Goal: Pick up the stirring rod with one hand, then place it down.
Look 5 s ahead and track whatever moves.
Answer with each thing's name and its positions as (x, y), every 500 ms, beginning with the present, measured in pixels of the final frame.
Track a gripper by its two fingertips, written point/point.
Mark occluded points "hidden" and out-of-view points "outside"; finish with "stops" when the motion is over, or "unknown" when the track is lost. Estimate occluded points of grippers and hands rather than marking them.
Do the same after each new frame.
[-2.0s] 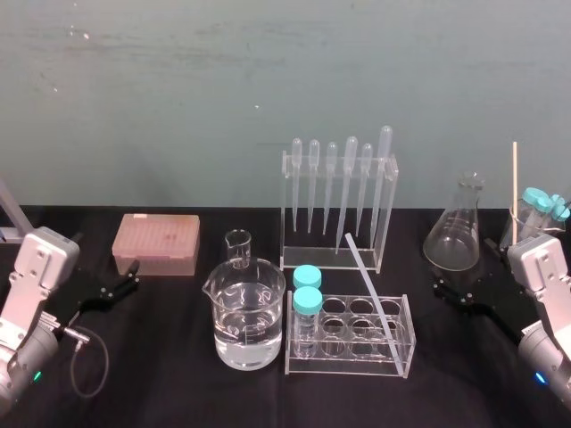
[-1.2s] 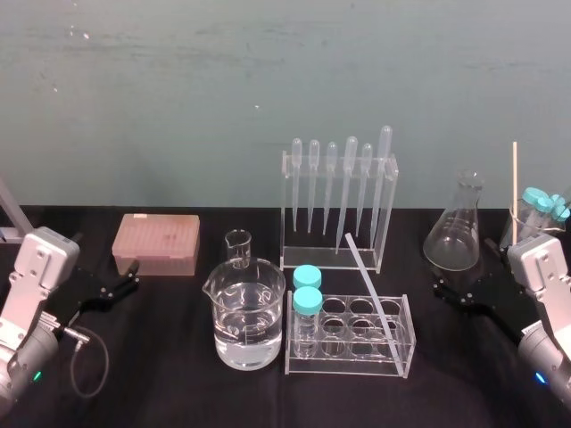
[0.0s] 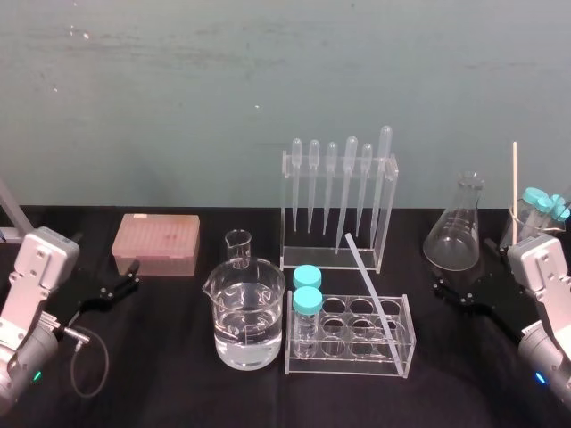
translucent white stirring rod: (375, 304) (375, 304) (375, 304) (375, 304) (375, 304) (375, 304) (375, 304) (375, 304) (376, 304) (378, 292) (385, 254)
robot's right gripper: (433, 267)/(482, 242) (433, 267)/(482, 242) (436, 253)/(487, 226) (391, 227)/(444, 187) (353, 252)/(394, 216) (340, 271)/(373, 244) (341, 271)/(374, 244) (344, 266)/(368, 247) (354, 260)/(363, 254) (359, 259)/(362, 256) (369, 206)/(373, 204)

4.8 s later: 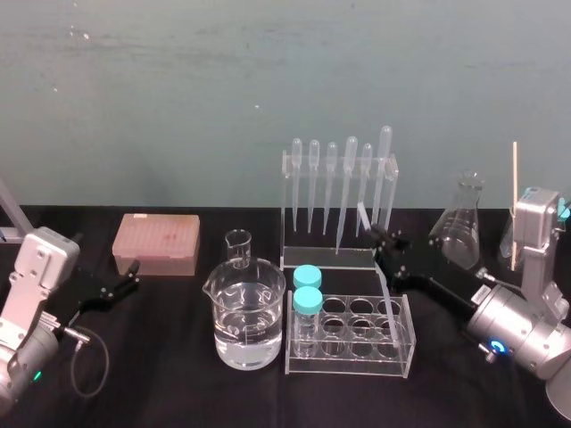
translucent white stirring rod: (380, 276) (391, 221) (408, 212) stops
robot's right gripper: (365, 231)/(368, 229) (382, 175)/(386, 172) (404, 174)/(408, 171) stops

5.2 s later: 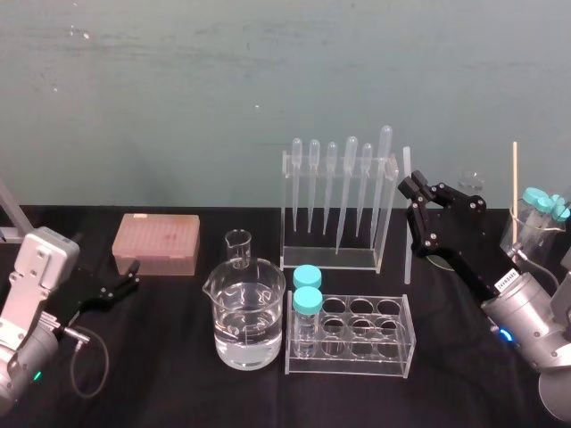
translucent white stirring rod: (408, 216) (408, 216) (400, 231) (392, 247) (386, 265) (380, 280) (378, 286) (377, 290) (375, 300) stops
robot's right gripper: (404, 177)/(408, 175) (404, 177)/(408, 175) (394, 186)/(398, 183) (384, 207)/(387, 204) (379, 225)/(382, 222) (371, 239)/(374, 236) (364, 246)/(367, 243) (365, 245)/(368, 243) (357, 248)/(371, 235) (348, 255)/(378, 229) (347, 254)/(382, 224)

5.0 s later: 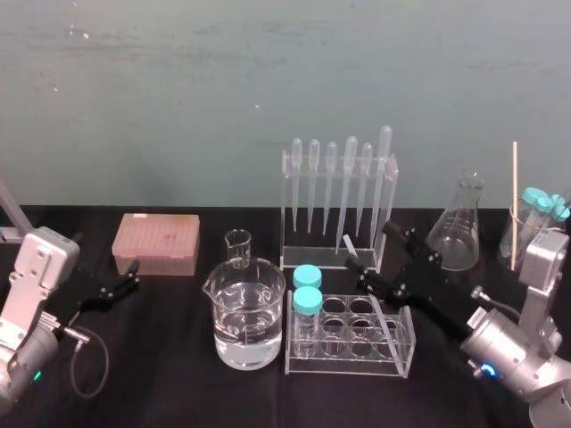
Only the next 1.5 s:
robot's right gripper: (347, 254)/(382, 224) (414, 205)/(459, 191) (422, 251)/(466, 243) (421, 248)/(465, 240)

